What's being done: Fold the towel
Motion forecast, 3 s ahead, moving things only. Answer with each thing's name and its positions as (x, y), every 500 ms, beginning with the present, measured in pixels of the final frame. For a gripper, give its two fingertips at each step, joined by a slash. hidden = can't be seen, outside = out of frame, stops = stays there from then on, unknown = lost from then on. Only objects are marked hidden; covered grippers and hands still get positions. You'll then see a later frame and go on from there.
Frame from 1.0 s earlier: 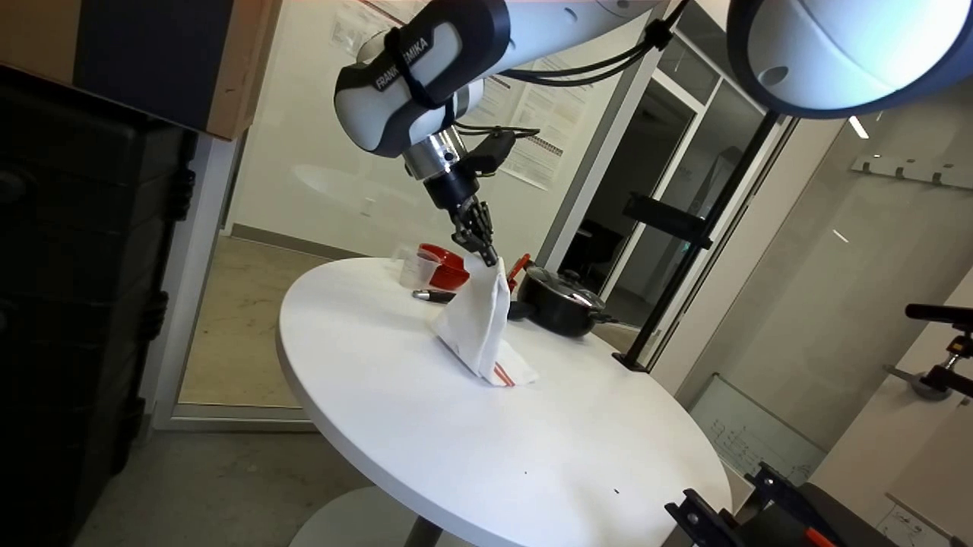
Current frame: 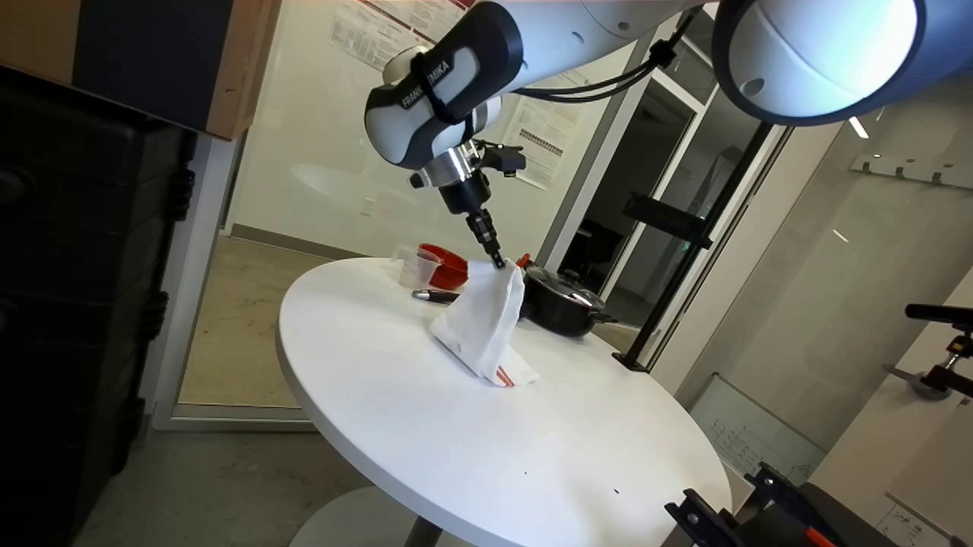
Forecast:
white towel with red stripes: (483, 327) (486, 328) (486, 343) (488, 348) stops
gripper: (502, 267)/(502, 268) (507, 270)/(508, 271) (503, 302)/(503, 302) (510, 310)/(512, 311) (502, 308)/(518, 312) (501, 296)/(524, 301) (481, 269)/(488, 277)

